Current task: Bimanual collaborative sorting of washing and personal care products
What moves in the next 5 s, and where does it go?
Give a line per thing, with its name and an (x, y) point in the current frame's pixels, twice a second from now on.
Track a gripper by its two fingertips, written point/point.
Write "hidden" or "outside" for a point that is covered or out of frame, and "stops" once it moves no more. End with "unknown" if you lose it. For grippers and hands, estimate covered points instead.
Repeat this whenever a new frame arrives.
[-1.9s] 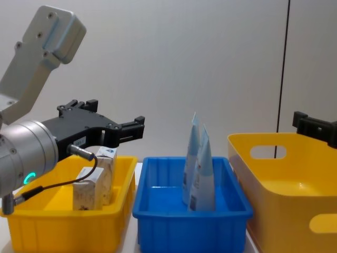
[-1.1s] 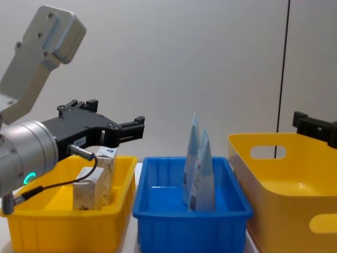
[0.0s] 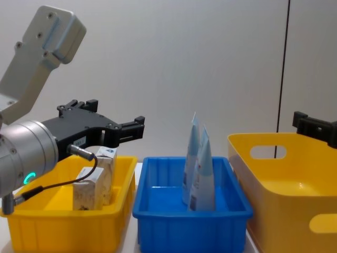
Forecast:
left gripper: (141, 123)/(94, 105) (141, 123)/(94, 105) (141, 123)/(94, 105) (141, 123)/(94, 105) (131, 138)/(84, 120) (112, 164)/(64, 144) (98, 169)/(51, 149) (99, 170)/(52, 154) (102, 179)/(56, 165) (108, 183)/(62, 170) (112, 186)/(65, 174)

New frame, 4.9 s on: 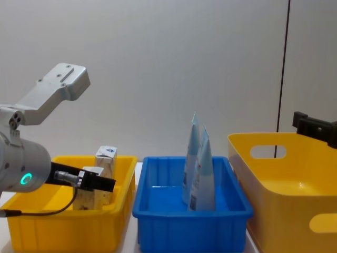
white floral tissue pack: (88, 195) (88, 195) (88, 195) (88, 195) (87, 195) (87, 195) (87, 195) (88, 194) (90, 191) (86, 163) (94, 136)
left gripper: (113, 186)/(66, 173) (110, 186)/(63, 175) (109, 187)/(61, 178) (110, 189)/(62, 180) (108, 189)/(67, 182) (102, 189)/(74, 184) (100, 188)/(77, 184) (101, 186)/(78, 183) (102, 183)/(79, 180) (96, 153)/(76, 148) (102, 125)/(84, 120)

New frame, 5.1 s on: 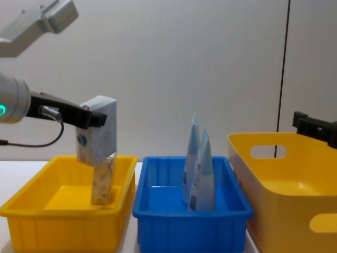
white floral tissue pack: (96, 131) (118, 120) (141, 115) (167, 149) (189, 179) (195, 193) (197, 198) stops
left gripper: (104, 120)/(86, 114) (123, 109)/(105, 101) (144, 103)/(125, 92) (167, 134)/(149, 117) (186, 164)/(169, 141) (192, 178)/(176, 153) (194, 182)/(179, 157) stops
right gripper: (296, 119)/(336, 114) (296, 119)/(336, 114) (296, 119)/(336, 114) (296, 119)/(336, 114) (296, 119)/(336, 114) (296, 119)/(336, 114) (296, 119)/(336, 114) (296, 119)/(336, 114) (296, 119)/(336, 114) (291, 123)/(335, 116) (287, 133)/(324, 121)

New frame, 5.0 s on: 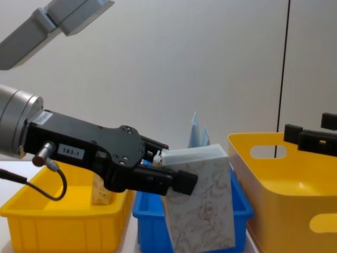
white floral tissue pack: (197, 200) (197, 200) (197, 200) (197, 200) (197, 200) (197, 200) (197, 200) (197, 200) (197, 200) (196, 196) (193, 192)
right gripper: (287, 133)/(324, 121) (290, 154)/(314, 130) (295, 193)/(301, 147) (282, 240)/(275, 170) (259, 247)/(254, 174) (236, 248)/(233, 178) (223, 241)/(224, 177) (214, 238)/(216, 176) (198, 225)/(207, 171) (189, 217)/(200, 172) (182, 209)/(194, 176)

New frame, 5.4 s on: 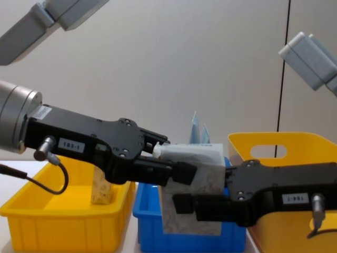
white floral tissue pack: (191, 189) (192, 187) (195, 185) (205, 176) (226, 157) (247, 139) (266, 121) (284, 105) (304, 104) (322, 115) (333, 128)
left gripper: (193, 175)/(180, 152) (195, 179)/(180, 151) (197, 186)/(180, 149) (196, 195)/(174, 146) (188, 178)/(167, 139) (181, 162)/(160, 131) (175, 150)/(155, 126) (174, 145)/(152, 122) stops
right gripper: (176, 203)/(189, 178) (178, 200)/(191, 176) (181, 195)/(195, 173) (191, 185)/(204, 165) (210, 164)/(223, 149) (230, 144)/(241, 133) (249, 125)/(260, 118) (266, 107)/(281, 105) (285, 106)/(303, 105) (305, 117)/(325, 116) (318, 130)/(336, 128)

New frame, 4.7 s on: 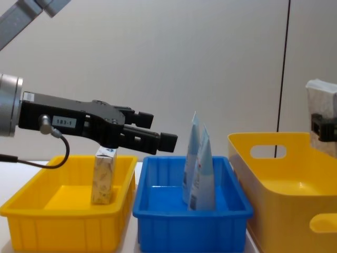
white floral tissue pack: (330, 120) (336, 133) (336, 198) (336, 202) (336, 205) stops
right gripper: (313, 122)/(334, 121) (322, 134)/(336, 133) (313, 140)/(336, 141) (310, 141)/(336, 143) (309, 142)/(336, 144) (304, 138)/(336, 138) (292, 128)/(333, 121) (277, 119)/(320, 109) (258, 109)/(291, 104) (234, 131)/(264, 126) (210, 139)/(239, 133)

